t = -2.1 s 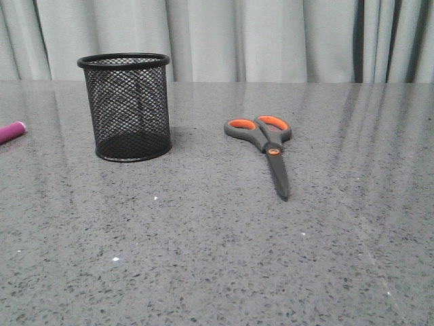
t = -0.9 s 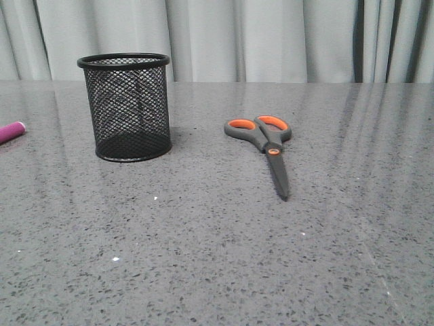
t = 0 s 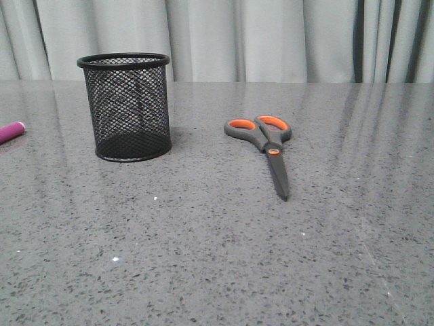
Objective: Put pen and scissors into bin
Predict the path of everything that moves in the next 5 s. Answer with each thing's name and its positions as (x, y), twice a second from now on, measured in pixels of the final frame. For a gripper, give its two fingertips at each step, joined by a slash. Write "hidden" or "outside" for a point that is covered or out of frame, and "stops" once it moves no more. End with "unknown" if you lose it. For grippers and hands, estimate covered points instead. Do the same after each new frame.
pink pen: (8, 133) (8, 133) (8, 133) (8, 133) (8, 133) (8, 133) (8, 133) (8, 133) (8, 133) (10, 123) (13, 114)
robot's left gripper: outside outside outside outside outside outside outside/(2, 141) outside/(11, 156) outside/(9, 153) outside/(11, 166) outside/(3, 167)

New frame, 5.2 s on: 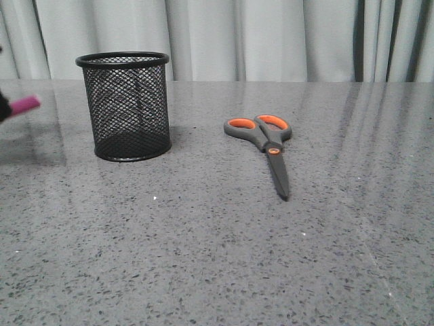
pink pen: (14, 109) hidden (134, 29) (136, 36) (134, 56) (130, 78) (129, 88) stops
robot's left gripper: (9, 141)/(16, 140) outside (158, 28)/(164, 27) (160, 54)/(166, 53) (158, 56)/(173, 55) outside outside outside outside stops
robot's right gripper: outside outside outside outside outside outside outside outside (375, 47)/(417, 68) (315, 82)/(359, 90) (270, 123)/(310, 123)

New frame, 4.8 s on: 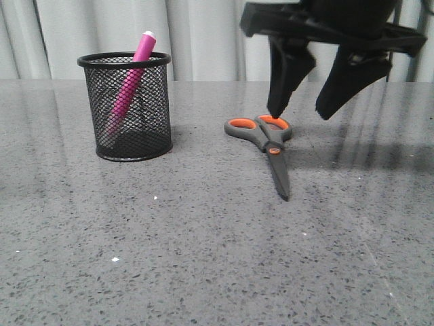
gray and orange scissors: (266, 143) (266, 143) (266, 143) (267, 143) (262, 113) (231, 12) (134, 7) (129, 24) (133, 41) (136, 43) (143, 41)
robot's right gripper: (282, 111)/(323, 112) (267, 133)/(305, 132) (255, 145)/(292, 143) (260, 146)/(284, 143) (261, 124)/(278, 122) outside outside outside (118, 23)/(136, 25) (118, 25)/(137, 27) (130, 21)/(148, 23)

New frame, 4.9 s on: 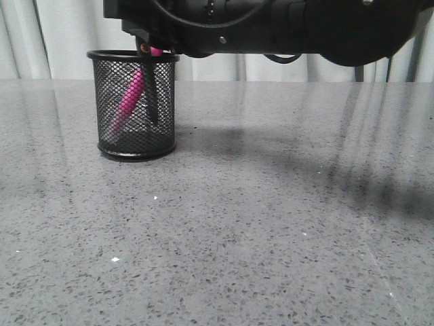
gray and orange scissors: (144, 39) (141, 46) (122, 48) (103, 50) stops
robot's right gripper: (128, 21)/(146, 23) (128, 28)/(145, 30) (100, 29)/(130, 29) outside outside outside stops

